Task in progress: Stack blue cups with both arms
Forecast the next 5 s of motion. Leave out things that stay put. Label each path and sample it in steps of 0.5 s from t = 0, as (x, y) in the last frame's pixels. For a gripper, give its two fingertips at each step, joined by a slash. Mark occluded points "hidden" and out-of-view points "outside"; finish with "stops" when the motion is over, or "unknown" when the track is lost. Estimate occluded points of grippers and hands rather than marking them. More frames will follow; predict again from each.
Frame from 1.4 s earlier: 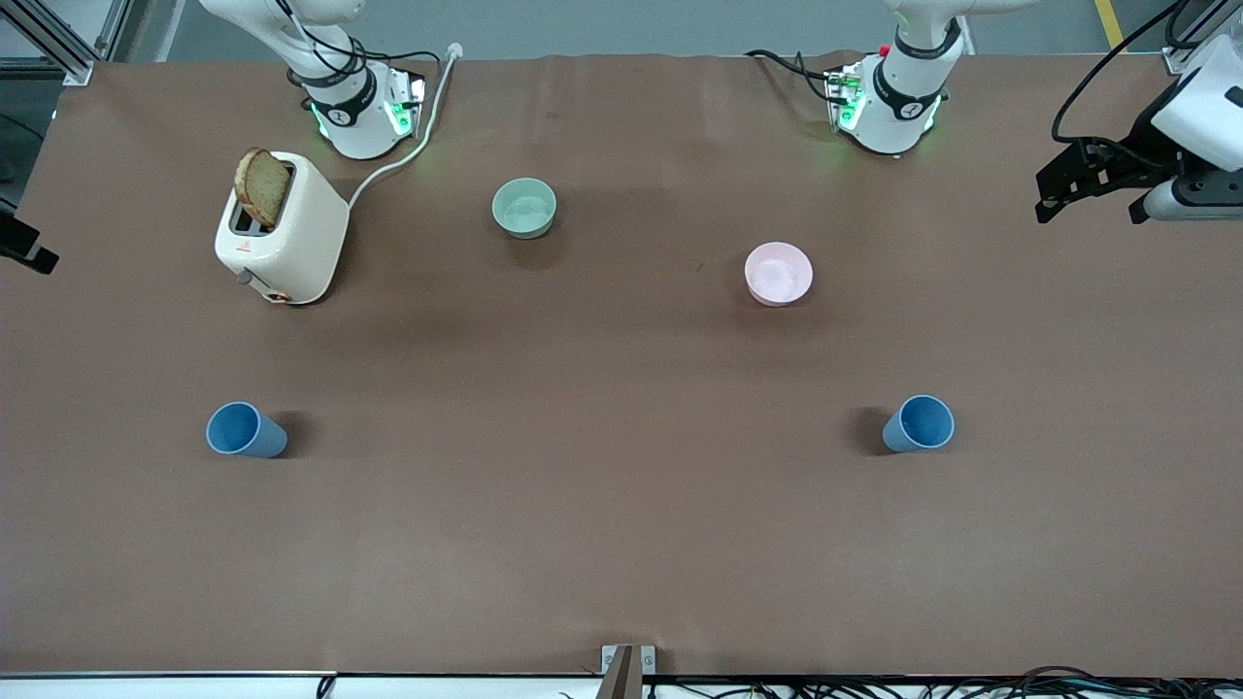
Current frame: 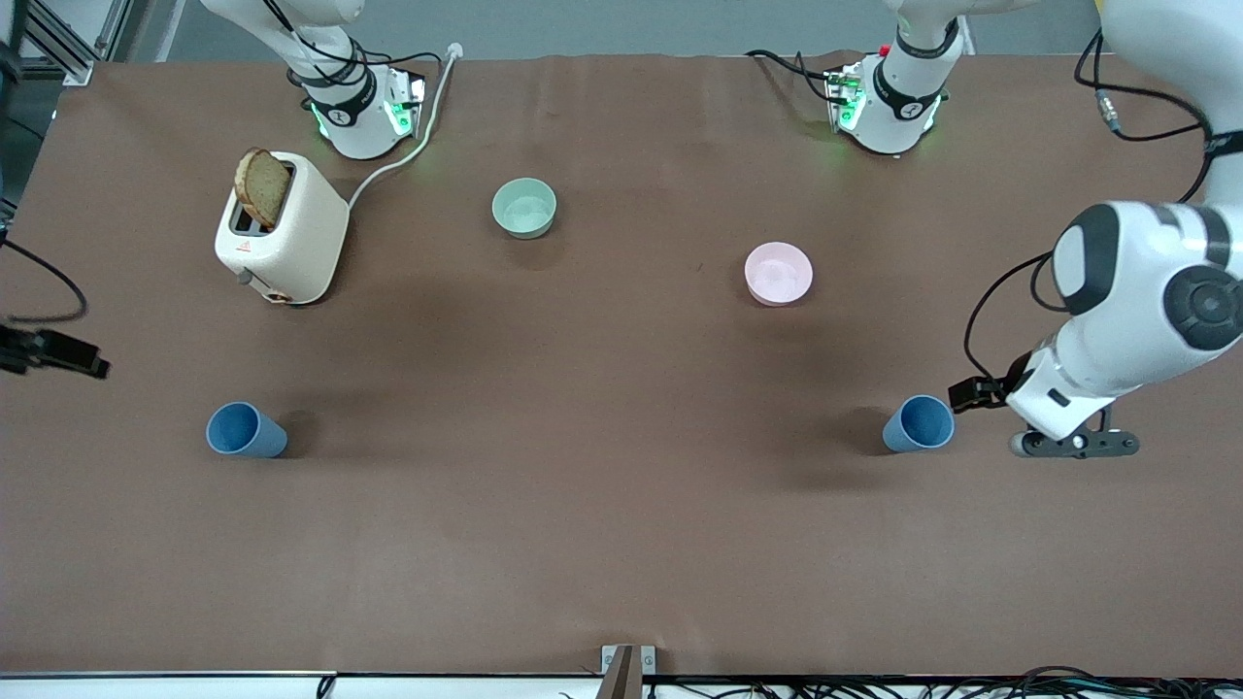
blue cup: (245, 431) (245, 431) (245, 431) (245, 434) (237, 434) (188, 426) (203, 391) (357, 356) (506, 322) (558, 324) (585, 336)
blue cup: (919, 423) (919, 423) (919, 423) (919, 422) (840, 403) (654, 364) (623, 376) stops
robot's left gripper: (960, 407)/(1023, 406) (936, 418)/(991, 416) (931, 420)/(962, 419) (946, 427)/(950, 426) (851, 399)/(855, 398) (667, 355)/(671, 354) (641, 374)/(644, 373) (627, 386)/(653, 378) (738, 360)/(805, 338) (980, 290)/(1066, 271) (1034, 245)/(1123, 234)
robot's right gripper: (30, 367)/(104, 371) (141, 431)/(200, 429) (171, 439)/(226, 436) (211, 439)/(227, 438) (219, 439)/(222, 439) (159, 429)/(163, 429) (156, 386)/(159, 387) (332, 361)/(336, 361) (493, 305)/(496, 305) (563, 356)/(566, 357) (593, 342)/(596, 343)

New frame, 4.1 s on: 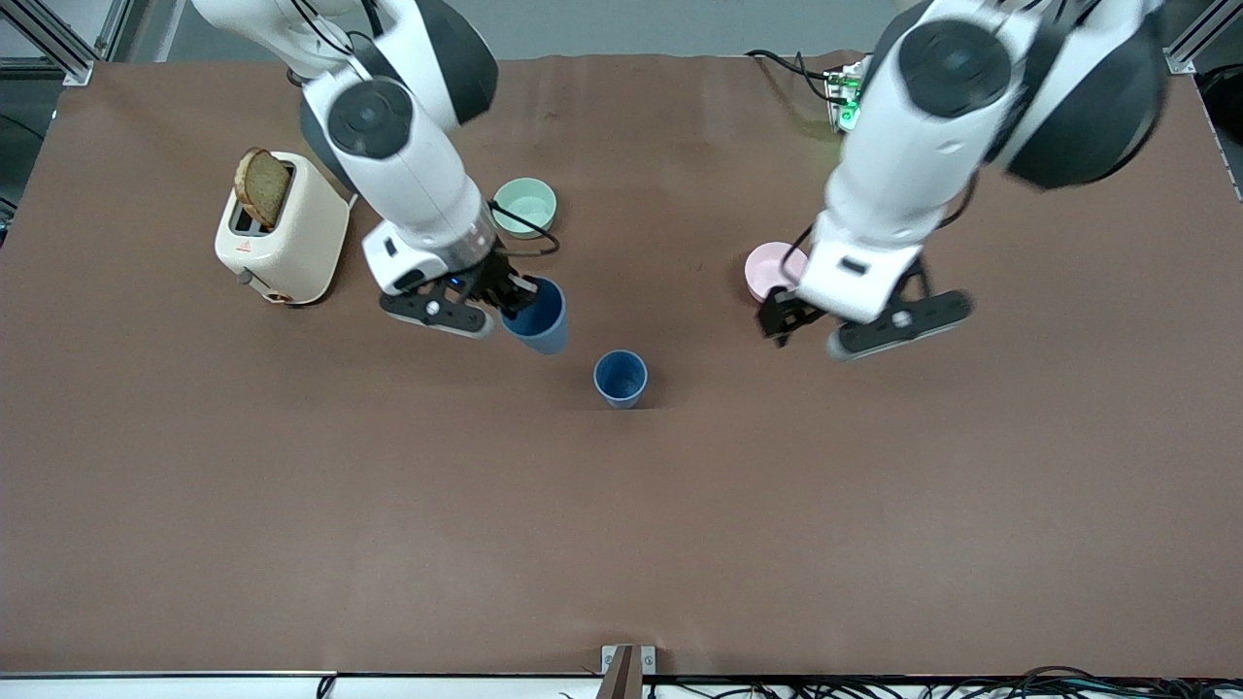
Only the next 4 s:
blue cup: (536, 315) (564, 327) (591, 339) (619, 351) (621, 356) (621, 365) stops
robot's left gripper: (778, 342)/(848, 320) (1016, 275)/(1106, 259) (1046, 239)/(1134, 230) (1036, 224)/(1122, 222) (1036, 225)/(1123, 226) (1036, 230)/(1123, 233) stops
robot's right gripper: (510, 313)/(514, 314) (573, 356)/(576, 357) (594, 342)/(597, 343) (595, 344)/(598, 345) (597, 349)/(601, 350) (591, 353)/(602, 356) (565, 354)/(604, 366) (320, 328)/(388, 355) (74, 292)/(151, 315)

